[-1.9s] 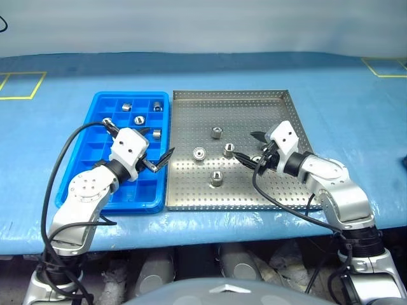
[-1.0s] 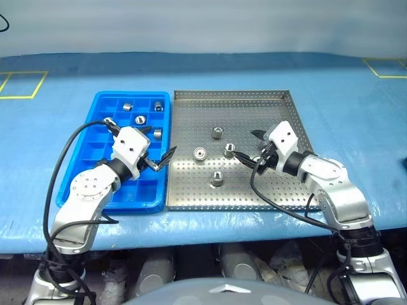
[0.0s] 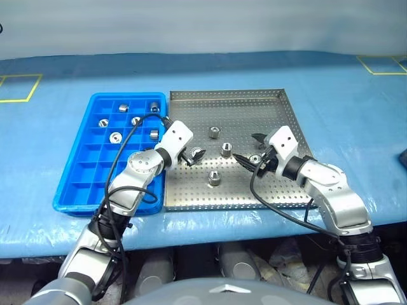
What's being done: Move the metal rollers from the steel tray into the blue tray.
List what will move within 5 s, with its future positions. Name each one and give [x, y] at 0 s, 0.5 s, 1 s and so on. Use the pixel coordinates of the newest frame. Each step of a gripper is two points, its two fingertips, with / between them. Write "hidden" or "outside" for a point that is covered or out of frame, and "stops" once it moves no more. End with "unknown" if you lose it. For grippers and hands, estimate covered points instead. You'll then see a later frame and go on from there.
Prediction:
metal roller: [196, 154] [196, 154] [195, 153] [193, 152] [196, 152] [201, 154] [206, 151] [205, 152] [196, 151] [191, 151] [191, 152]
metal roller: [214, 178] [214, 178] [213, 177] [213, 177] [212, 177] [218, 178] [223, 179] [219, 179] [213, 177] stops
left gripper: [188, 135]/[206, 150] [193, 142]/[207, 156] [193, 143]/[208, 154] [193, 143]/[205, 152] [180, 130]/[190, 135] [116, 129]/[126, 133] [127, 128]/[137, 132] [178, 129]/[190, 137] [194, 140]/[207, 149] [191, 142]/[205, 152] [193, 146]/[207, 157]
right gripper: [232, 154]/[251, 135] [231, 154]/[251, 135] [231, 153]/[252, 134] [231, 151]/[252, 132] [230, 150]/[250, 131] [218, 155]/[234, 132] [213, 156]/[227, 133] [219, 155]/[236, 133] [223, 157]/[241, 135] stops

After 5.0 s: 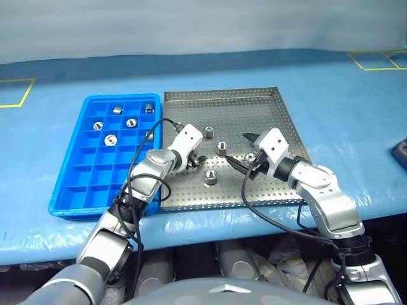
left gripper: [193, 146]/[207, 157] [192, 148]/[205, 156] [184, 137]/[194, 142] [160, 120]/[169, 124] [174, 126]/[185, 132] [190, 139]/[203, 148] [190, 146]/[204, 155] [192, 147]/[206, 156] [192, 146]/[203, 153] [191, 129]/[202, 134] [134, 129]/[144, 133]
right gripper: [224, 155]/[242, 134] [224, 153]/[243, 132] [223, 153]/[242, 132] [220, 153]/[238, 131] [220, 153]/[238, 131] [221, 154]/[238, 132] [221, 154]/[239, 132] [221, 154]/[239, 132] [221, 154]/[239, 132] [220, 155]/[238, 132] [209, 163]/[224, 138]

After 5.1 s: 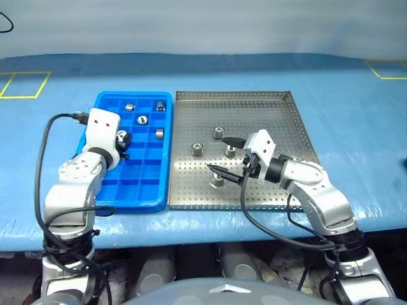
metal roller: [197, 149] [199, 151] [197, 149] [196, 149] [197, 149] [200, 149] [196, 145] [179, 133] [158, 150] [160, 151] [163, 166]
metal roller: hidden hidden [261, 163] [259, 162] hidden hidden hidden hidden [273, 170] stops
metal roller: hidden [273, 147] [270, 146] [267, 144] [267, 144] [268, 145] [270, 146] [272, 147] [284, 152] stops
metal roller: [218, 179] [221, 179] [219, 179] [217, 179] [217, 179] [218, 179] [219, 179] [221, 179] [229, 182] stops
left gripper: [120, 130]/[130, 134] [132, 126]/[149, 130] [172, 143]/[185, 154] [163, 145]/[176, 155] [150, 147]/[163, 156] [150, 146]/[163, 154] [142, 147]/[156, 155] [123, 151]/[138, 158] [107, 163]/[125, 168] stops
right gripper: [207, 165]/[221, 139] [207, 156]/[223, 133] [205, 182]/[219, 159] [194, 164]/[209, 144] [184, 152]/[198, 137] [191, 153]/[202, 142] [188, 149]/[198, 139] [170, 140]/[181, 126] [151, 158]/[161, 142] [153, 158]/[163, 143] [151, 166]/[160, 146]

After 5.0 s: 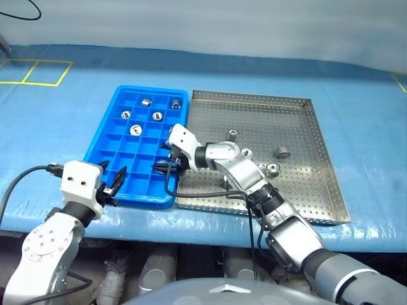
metal roller: [163, 166] [160, 170] [155, 169] hidden hidden hidden hidden [154, 168] [161, 166] [166, 165] [167, 166]
metal roller: [272, 170] hidden hidden [261, 165] [260, 163] [253, 156] [242, 146] [212, 135] [170, 141] [147, 142] [151, 141]
metal roller: [283, 152] [279, 150] [272, 147] [271, 147] [268, 146] hidden hidden [271, 146] [280, 151] [286, 154] [288, 155]
metal roller: [228, 181] [225, 181] [220, 180] [222, 181] [220, 181] [218, 181] [218, 180] [219, 180] hidden hidden hidden
left gripper: [109, 161]/[127, 166] [145, 146]/[160, 155] [161, 141]/[173, 151] [164, 141]/[176, 151] [165, 142]/[178, 152] [159, 143]/[172, 152] [149, 144]/[162, 152] [129, 148]/[144, 155] [116, 156]/[133, 162] [112, 160]/[129, 165] [124, 154]/[141, 160]
right gripper: [151, 166]/[160, 146] [200, 159]/[212, 143] [214, 166]/[227, 152] [246, 150]/[259, 143] [251, 156]/[265, 149] [243, 154]/[256, 147] [231, 146]/[244, 137] [197, 137]/[209, 126] [157, 146]/[168, 133] [136, 149]/[146, 135] [156, 136]/[167, 121]

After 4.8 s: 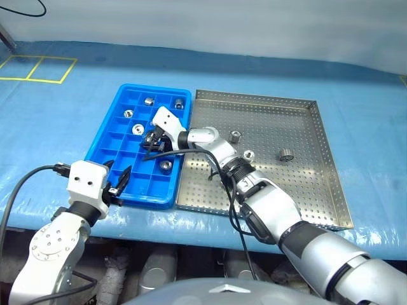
metal roller: [165, 166] [169, 165] hidden hidden hidden [147, 170] [159, 167] hidden hidden hidden hidden
metal roller: [151, 138] [152, 145] [132, 153] [126, 156] hidden hidden [143, 149] [144, 148] hidden [146, 147] hidden
metal roller: [286, 154] [291, 157] [270, 147] [262, 143] [257, 136] [252, 128] [168, 154] [138, 172] [128, 179] [139, 184] hidden
metal roller: hidden [233, 184] [218, 180] [213, 179] [212, 179] [212, 179] hidden hidden [226, 181] hidden [221, 181]
left gripper: [114, 160]/[132, 165] [139, 144]/[155, 152] [174, 130]/[187, 140] [181, 134]/[193, 143] [169, 135]/[182, 144] [153, 135]/[169, 143] [84, 166]/[102, 172] [72, 172]/[92, 177] [77, 172]/[96, 177] [91, 162]/[110, 168] [182, 130]/[196, 141]
right gripper: [140, 144]/[150, 132] [179, 123]/[192, 106] [237, 133]/[249, 126] [250, 142]/[262, 135] [246, 137]/[259, 130] [242, 128]/[256, 123] [157, 161]/[168, 146] [129, 181]/[137, 164] [120, 187]/[129, 171] [122, 170]/[133, 147] [218, 120]/[238, 105]

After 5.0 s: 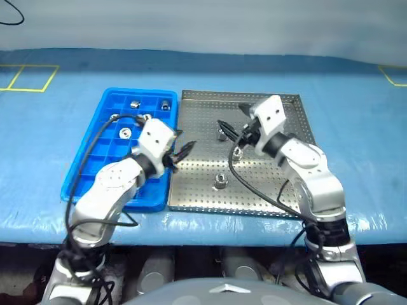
metal roller: hidden hidden hidden [135, 175] [135, 175] [137, 175] [143, 172] [148, 169] [159, 166] [164, 164] [162, 165]
metal roller: hidden hidden hidden [113, 161] [113, 161] [114, 161] [120, 158] [127, 154] [139, 150] [145, 147] [143, 148]
metal roller: hidden hidden hidden hidden hidden [114, 201] [119, 197] [125, 193] [135, 187] [140, 185] [138, 186]
metal roller: [221, 181] [214, 180] [206, 178] [202, 176] [201, 175] [194, 173] [163, 164] [132, 155] [104, 146] [100, 141] [108, 143]
left gripper: [182, 130]/[196, 141] [187, 146]/[201, 158] [191, 161]/[207, 175] [195, 171]/[209, 185] [195, 171]/[209, 182] [189, 169]/[203, 178] [158, 159]/[173, 167] [127, 150]/[143, 156] [99, 141]/[115, 145] [94, 137]/[110, 140] [101, 135]/[118, 138]
right gripper: [218, 120]/[238, 105] [225, 130]/[246, 116] [232, 140]/[253, 126] [236, 147]/[255, 134] [230, 156]/[248, 142] [226, 164]/[242, 148] [216, 172]/[228, 154] [206, 180]/[215, 159] [196, 185]/[203, 163] stops

